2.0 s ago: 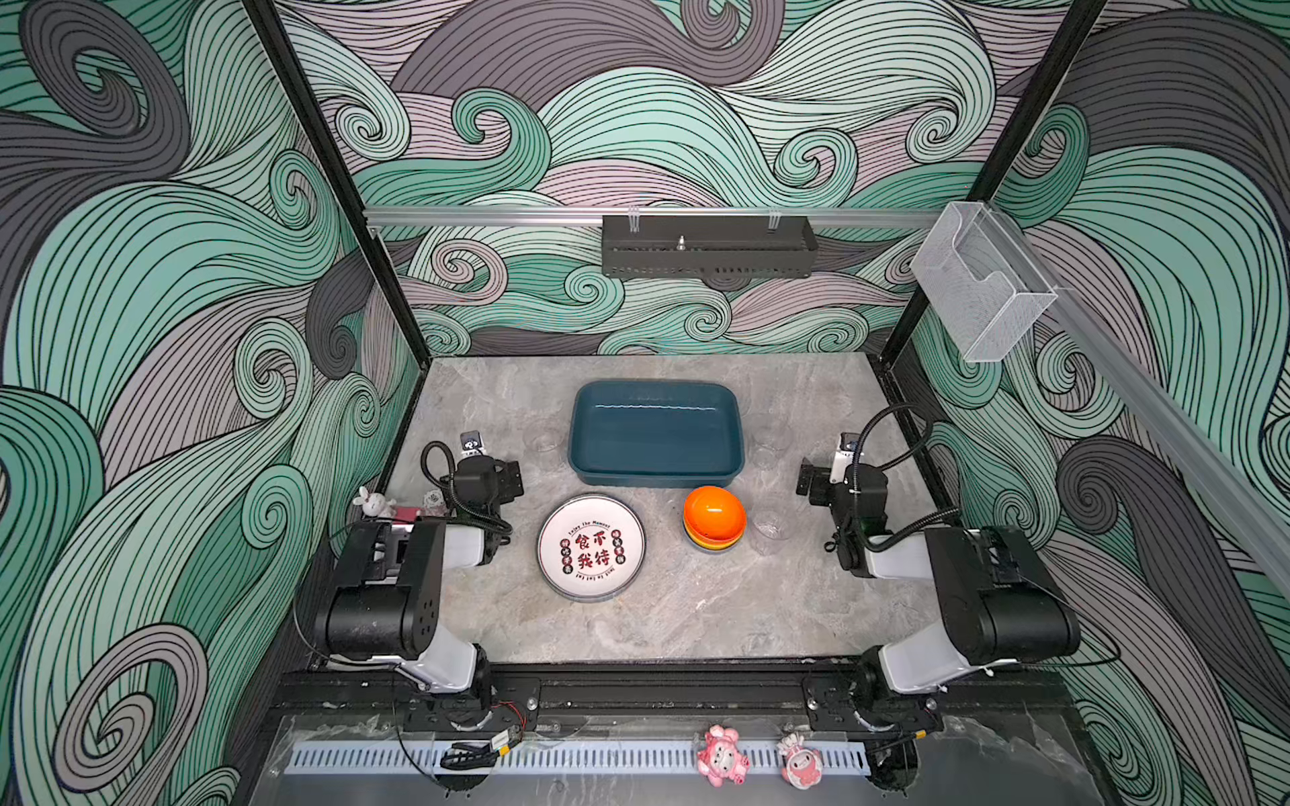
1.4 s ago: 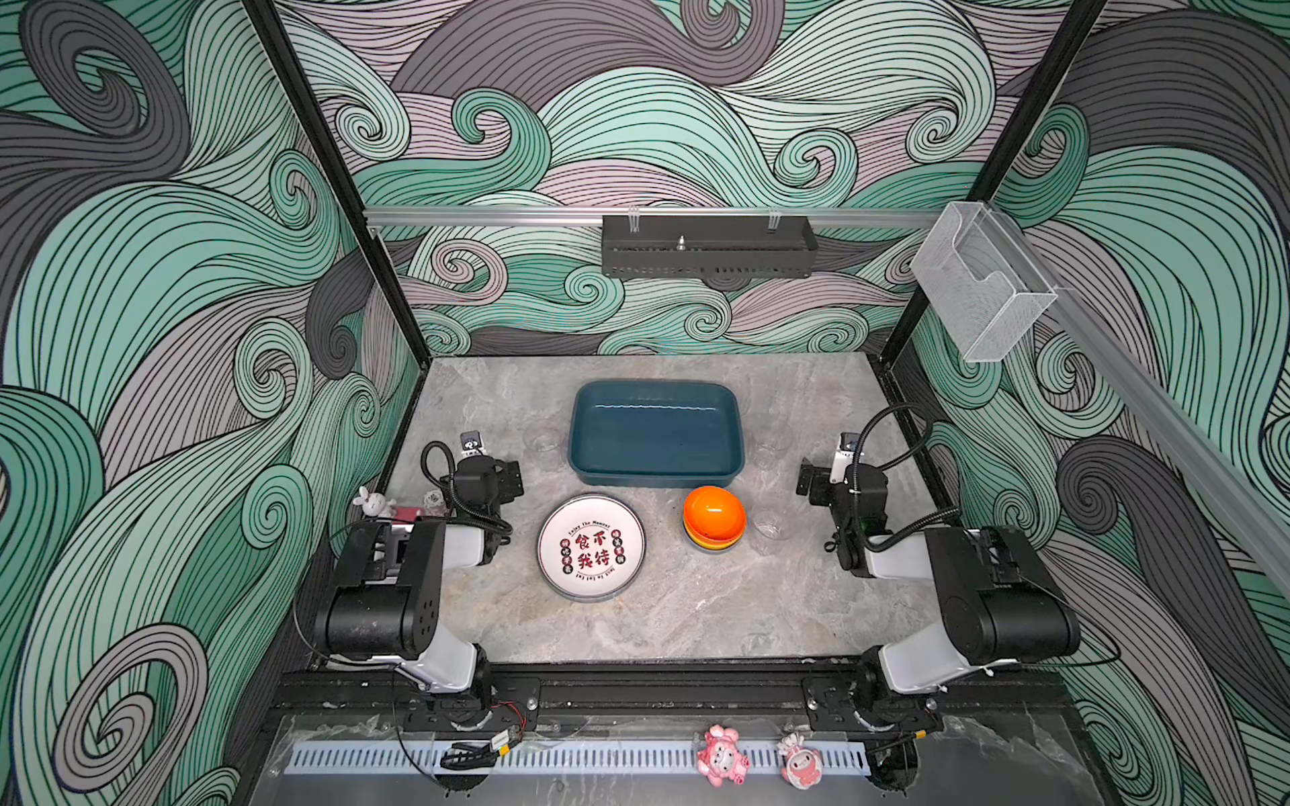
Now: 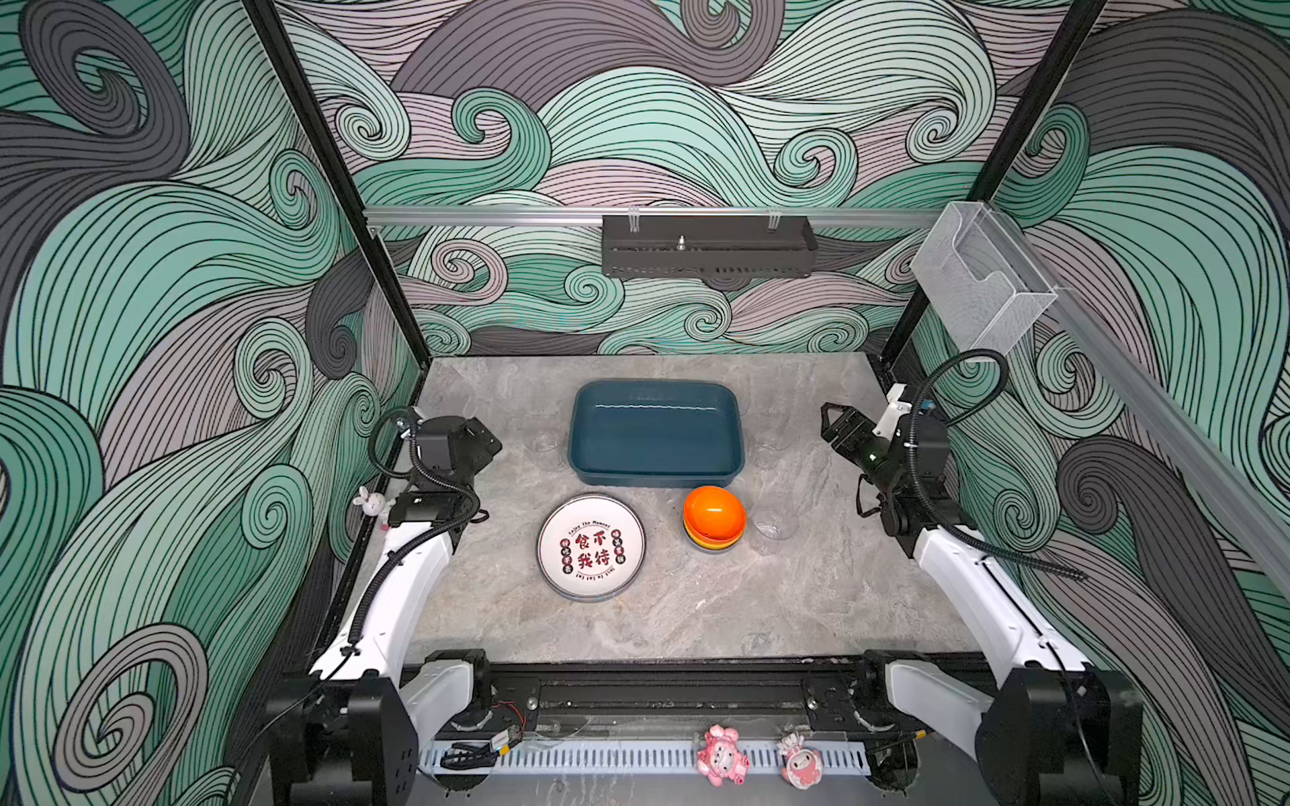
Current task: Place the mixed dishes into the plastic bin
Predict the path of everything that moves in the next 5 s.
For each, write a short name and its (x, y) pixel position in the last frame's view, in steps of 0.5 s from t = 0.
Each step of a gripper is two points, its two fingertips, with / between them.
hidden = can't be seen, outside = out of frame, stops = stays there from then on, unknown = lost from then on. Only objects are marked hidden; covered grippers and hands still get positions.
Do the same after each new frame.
robot's left gripper: (435, 458)/(475, 425) (490, 525)/(525, 493) (522, 584)/(549, 550) (536, 577)/(560, 542) (546, 575)/(568, 545) stops
robot's right gripper: (823, 406)/(850, 425) (735, 435)/(754, 444) (667, 490)/(687, 489) (644, 509)/(665, 506) (633, 516)/(655, 512) (628, 525)/(650, 520) stops

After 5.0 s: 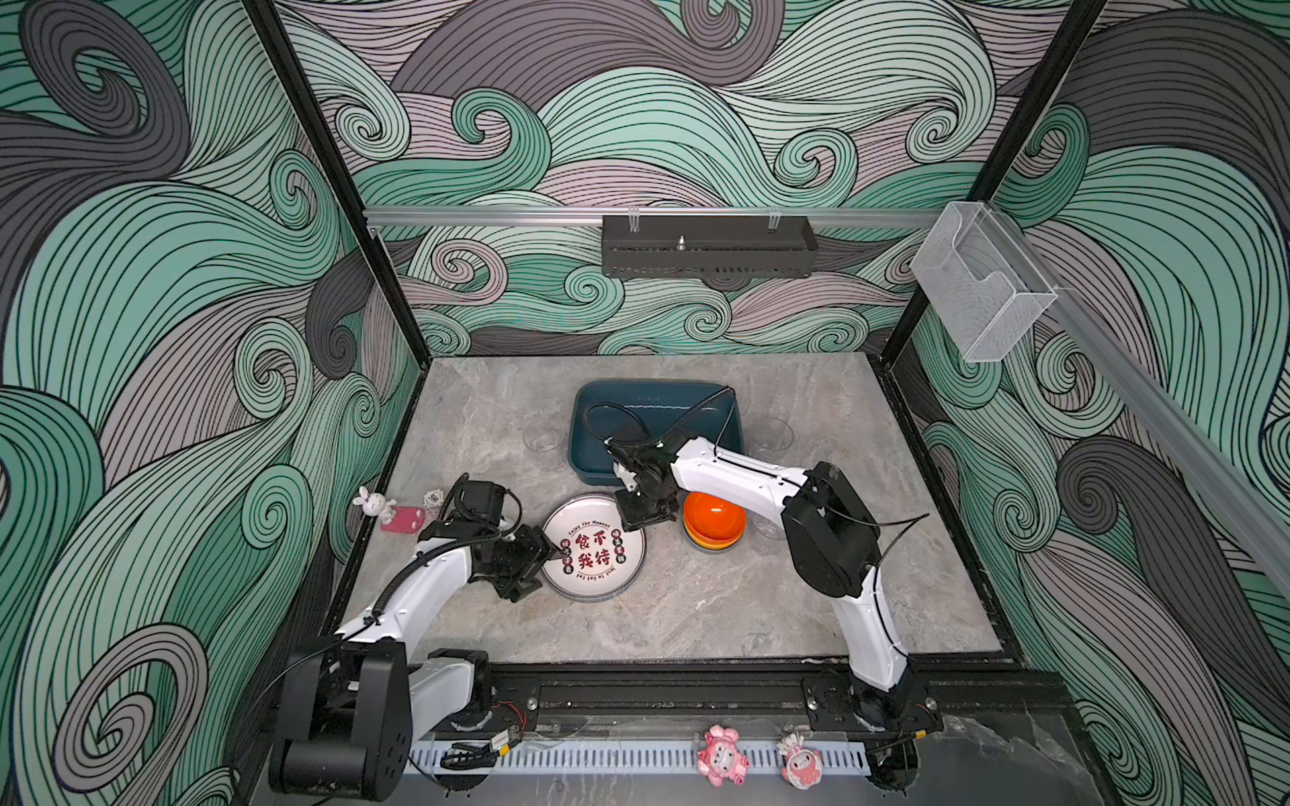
white plate with red characters: (591, 546) (590, 546) (588, 548) (585, 550) (581, 554) (579, 554) (577, 544) (581, 527) (593, 500) (604, 473) (613, 466)
robot's left gripper: (542, 579)/(563, 552) (543, 577)/(563, 551) (543, 577)/(563, 552) (539, 580)/(560, 553) (536, 581)/(551, 561) (539, 577)/(545, 569) (545, 562)/(545, 561) (543, 539)/(544, 538) (562, 505)/(563, 504) (571, 491)/(571, 490) (575, 491)/(575, 490)
robot's right gripper: (625, 529)/(643, 523) (627, 528)/(641, 522) (631, 527)/(639, 524) (630, 529)/(634, 527) (628, 531)/(629, 531) (626, 531)/(628, 531) (624, 530)/(633, 527) (641, 503)/(660, 499) (656, 481)/(672, 488) (666, 462)/(679, 472) (666, 455)/(677, 464)

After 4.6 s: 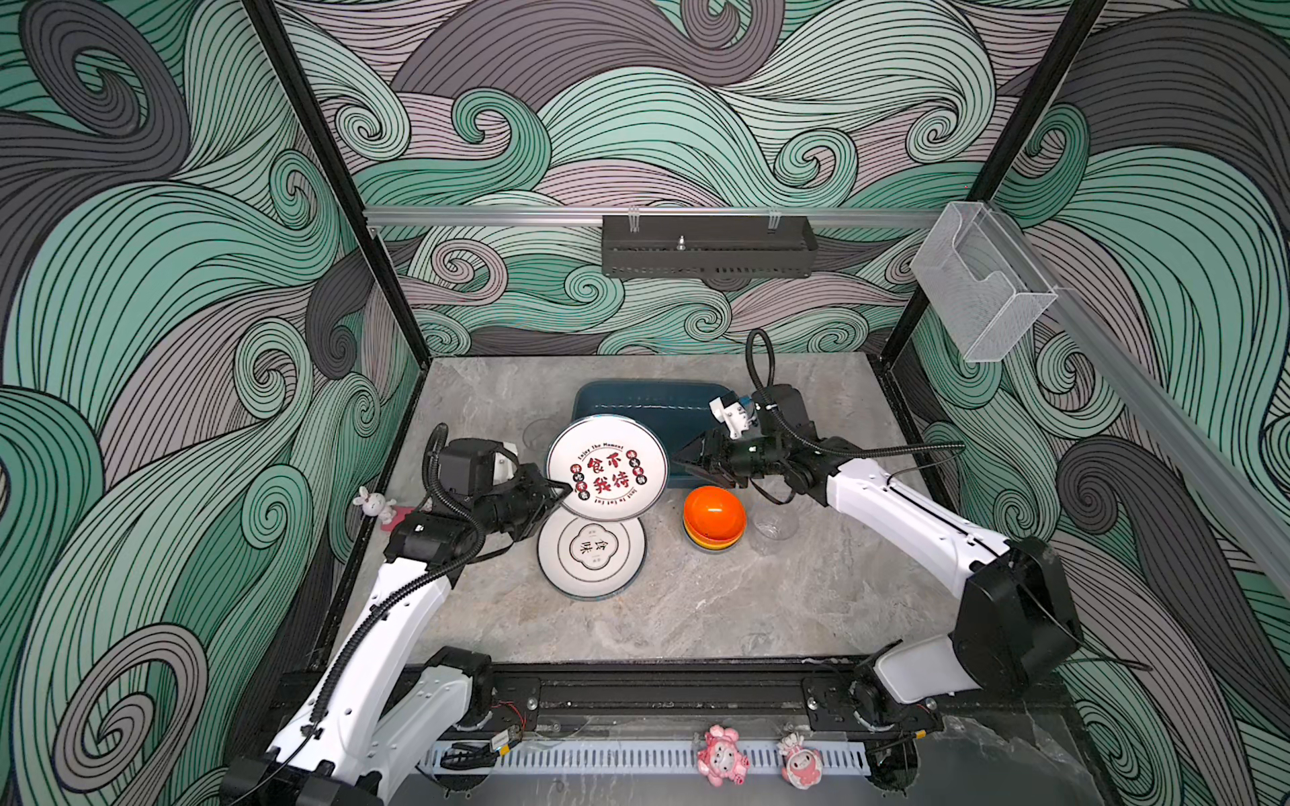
white plate with red characters: (607, 467) (614, 466) (623, 460) (633, 447) stops
robot's left gripper: (570, 491)/(571, 490) (577, 489)/(577, 488) (580, 489)/(584, 485) (557, 515)/(579, 489) (549, 531)/(575, 503) (546, 541)/(573, 512) (545, 544)/(573, 514) (544, 545)/(572, 516) (536, 551)/(565, 521) (526, 568)/(557, 537) (536, 575)/(568, 546)
robot's right gripper: (672, 458)/(685, 467) (659, 460)/(670, 469) (657, 466)/(658, 467) (668, 450)/(669, 451) (663, 430)/(664, 431) (658, 433)/(659, 434) (657, 438)/(658, 439) (657, 439)/(665, 446) (679, 438)/(692, 445) (677, 449)/(692, 453) (651, 496)/(667, 496)

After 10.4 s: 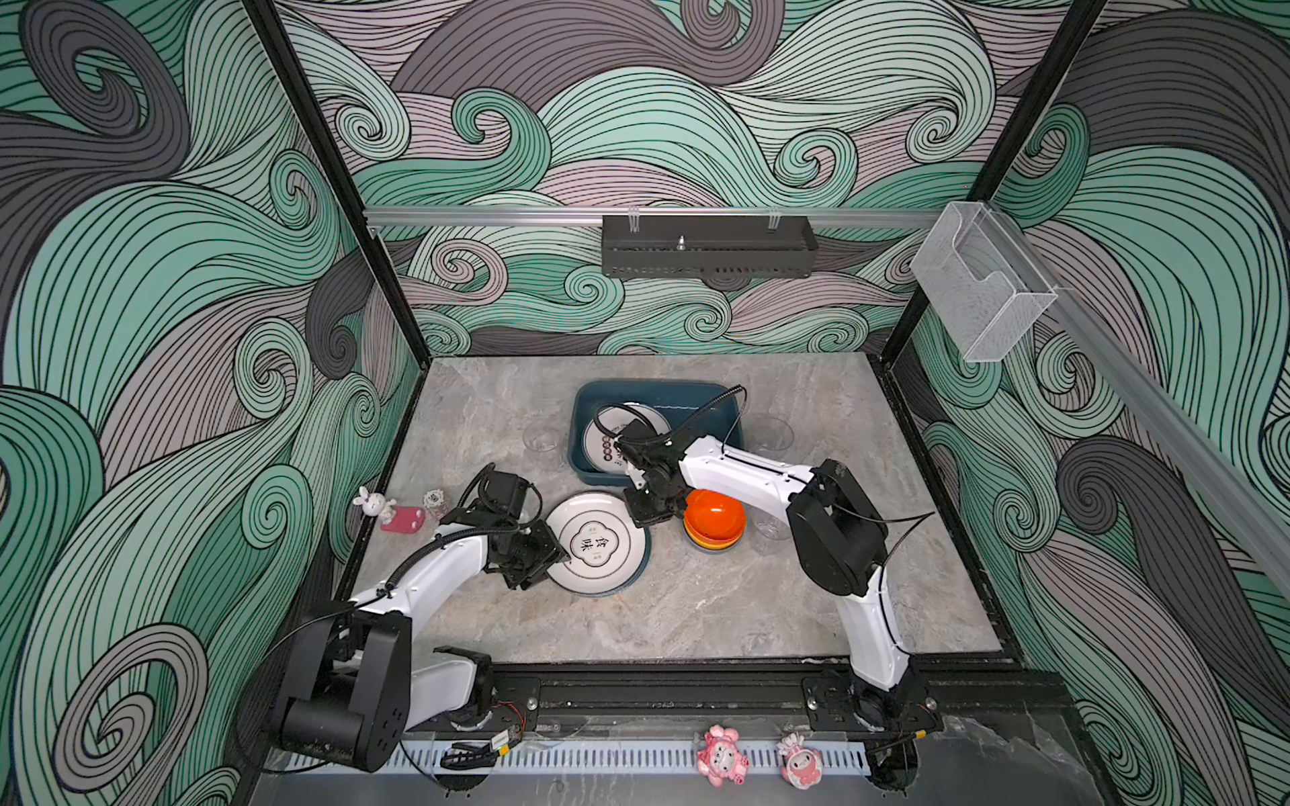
white plate with black emblem: (595, 544) (591, 546) (588, 547) (587, 547) (588, 545) (591, 534) (598, 511) (610, 487) (618, 479) (626, 467) (641, 442)
robot's left gripper: (551, 569)/(569, 554) (551, 569)/(567, 555) (549, 571)/(563, 559) (550, 572)/(556, 566) (552, 565)/(555, 562) (552, 559)/(553, 558) (557, 542)/(557, 541) (575, 510)/(576, 509) (582, 503)/(583, 502) (575, 509)/(587, 493) (546, 526)/(577, 496)
robot's right gripper: (640, 524)/(643, 523) (638, 526)/(639, 526) (635, 530)/(638, 529) (634, 530)/(637, 529) (633, 530)/(638, 529) (630, 519)/(641, 516) (650, 500)/(667, 500) (657, 482)/(671, 488) (662, 473)/(663, 474) (672, 469)/(673, 469) (686, 438)/(687, 438)

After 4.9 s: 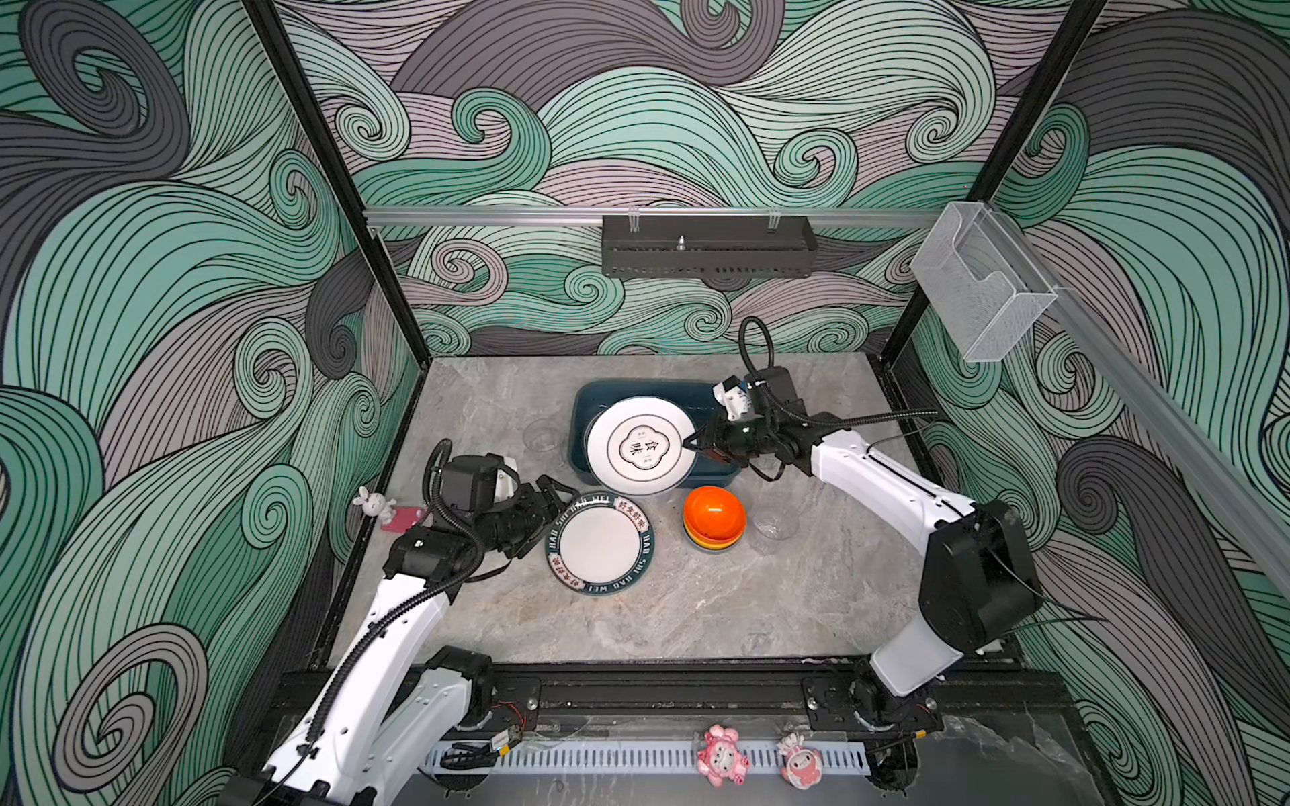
robot's left gripper: (552, 523)/(578, 495) (542, 534)/(575, 503) (544, 539)/(577, 508) (545, 539)/(578, 508) (546, 540)/(578, 508) (546, 541)/(578, 509) (546, 541)/(577, 509) (542, 552)/(572, 525) (538, 561)/(570, 533) (541, 570)/(571, 545) (549, 563)/(569, 545)
robot's right gripper: (685, 444)/(686, 444) (682, 428)/(683, 428) (680, 432)/(681, 433) (677, 430)/(679, 431) (674, 432)/(676, 432) (669, 432)/(674, 436) (675, 440)/(681, 444) (680, 429)/(691, 434) (671, 467)/(685, 470) (652, 511)/(666, 512) (649, 514)/(663, 514)

